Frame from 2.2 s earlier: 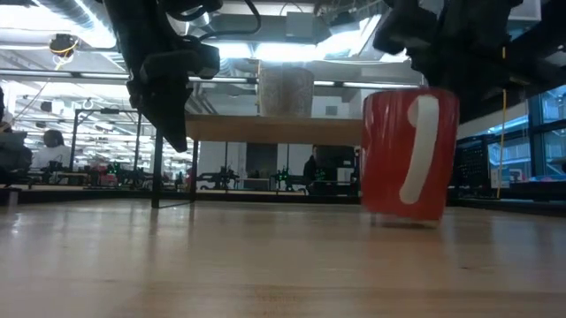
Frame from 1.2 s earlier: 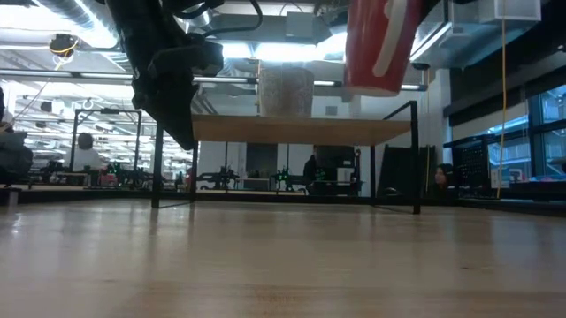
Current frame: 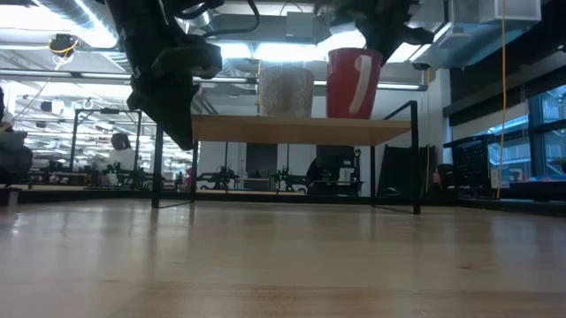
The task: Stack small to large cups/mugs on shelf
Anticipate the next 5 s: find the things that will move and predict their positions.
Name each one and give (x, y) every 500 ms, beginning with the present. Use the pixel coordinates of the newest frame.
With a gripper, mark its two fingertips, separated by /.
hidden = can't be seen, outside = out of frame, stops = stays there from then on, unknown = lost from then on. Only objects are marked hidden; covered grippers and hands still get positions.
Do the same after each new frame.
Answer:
robot's left gripper: (187, 148)/(187, 148) (187, 148)/(187, 148) (187, 148)/(187, 148) (187, 148)/(187, 148) (219, 129)/(219, 129) (237, 61)/(237, 61) (222, 26)/(222, 26) (204, 45)/(204, 45) (199, 41)/(199, 41) stops
robot's right gripper: (370, 71)/(372, 72) (371, 73)/(375, 74) (369, 73)/(374, 75) (369, 71)/(375, 73) (368, 23)/(374, 26) outside outside outside outside outside outside

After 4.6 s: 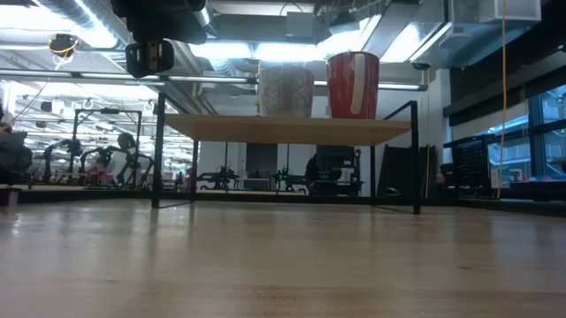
robot's left gripper: (199, 41)/(199, 41) (199, 40)/(199, 40) (199, 41)/(199, 41) (200, 41)/(200, 41) (206, 46)/(206, 46) (213, 52)/(213, 52) (227, 11)/(227, 11) outside outside outside outside

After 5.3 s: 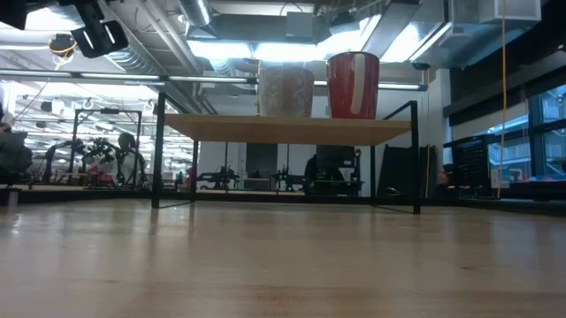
robot's left gripper: outside outside outside outside (113, 24)/(113, 24) (119, 31)/(119, 31) (121, 39)/(121, 39) (119, 49)/(119, 49) stops

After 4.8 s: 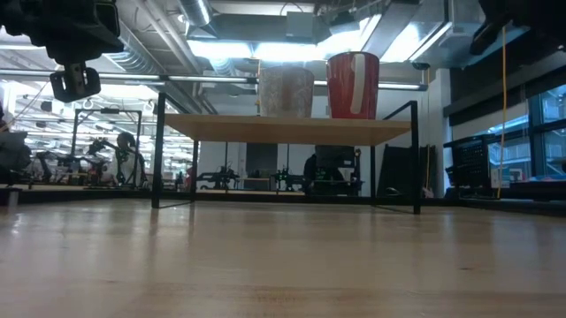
robot's left gripper: (119, 49)/(119, 49) (123, 51)/(123, 51) (122, 51)/(122, 51) (125, 58)/(125, 58) (85, 80)/(85, 80) (13, 89)/(13, 89) outside outside outside outside outside
robot's right gripper: outside outside (462, 12)/(455, 21) (483, 47)/(474, 57) stops

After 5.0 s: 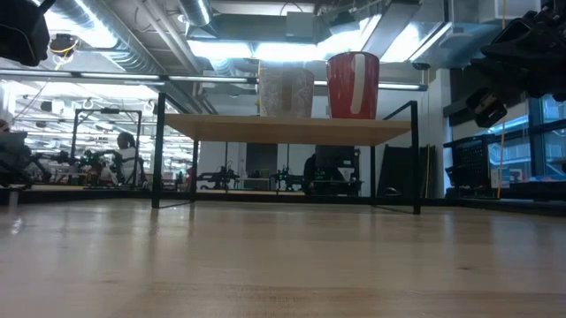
small tan cup: hidden hidden hidden (42, 73) (126, 52) (203, 49) (222, 85) (219, 92) (216, 92) (218, 96) (214, 96)
robot's left gripper: outside outside outside (23, 101)/(23, 101) (141, 58)/(142, 58) (190, 55)/(191, 55) (205, 86)/(206, 86) (203, 93)/(204, 93) (199, 93)/(200, 92) (201, 92)/(204, 91) (203, 90)/(208, 88)

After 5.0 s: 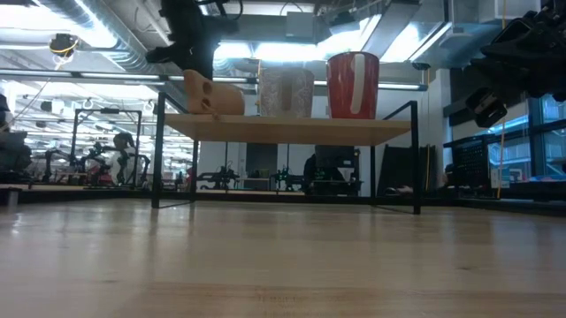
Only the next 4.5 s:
robot's left gripper: (203, 90)/(208, 88) (191, 69)/(193, 68) (179, 74)/(179, 74) (185, 87)/(185, 87) (194, 83)/(194, 83) (196, 83)/(196, 83) (196, 83)/(196, 83) (195, 83)/(195, 83) (180, 37)/(181, 35) outside

